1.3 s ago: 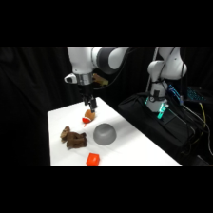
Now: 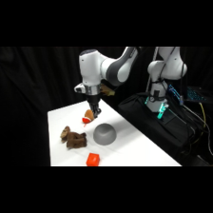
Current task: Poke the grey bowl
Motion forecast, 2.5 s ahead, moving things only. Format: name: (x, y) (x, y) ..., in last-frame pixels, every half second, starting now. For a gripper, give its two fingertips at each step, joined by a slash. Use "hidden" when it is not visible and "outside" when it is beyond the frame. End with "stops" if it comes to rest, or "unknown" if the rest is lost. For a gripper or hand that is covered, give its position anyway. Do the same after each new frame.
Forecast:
robot gripper: (96, 117)/(95, 116) (100, 124)/(100, 123) (101, 125)/(100, 124) (101, 126)/(101, 125) (102, 119)/(99, 115) (102, 112)/(96, 105)

